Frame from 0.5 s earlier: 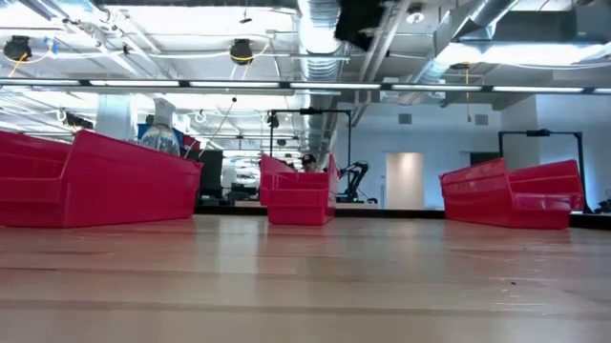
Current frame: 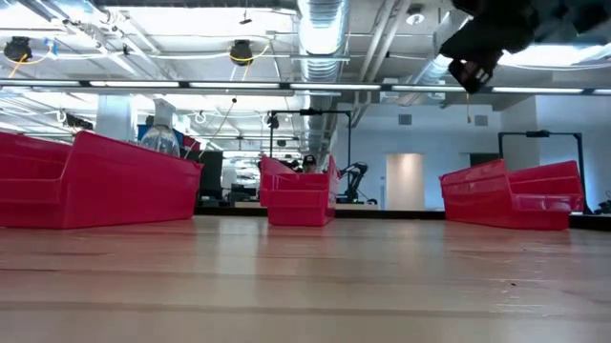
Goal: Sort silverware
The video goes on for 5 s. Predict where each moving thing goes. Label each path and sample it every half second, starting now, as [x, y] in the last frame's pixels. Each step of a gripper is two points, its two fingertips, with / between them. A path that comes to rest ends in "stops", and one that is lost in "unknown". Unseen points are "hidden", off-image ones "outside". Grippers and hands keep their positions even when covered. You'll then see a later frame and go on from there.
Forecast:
left gripper: outside outside outside [171, 14]/[167, 14] [220, 39]/[216, 39] [228, 49]/[224, 50] [173, 46]/[169, 49] [140, 59]/[137, 62] [143, 68]/[140, 71] stops
right gripper: [441, 51]/[445, 53] [453, 64]/[457, 66] [466, 76]/[470, 78] [478, 89]/[482, 91] [476, 106]/[480, 108] [475, 117]/[478, 119] stops

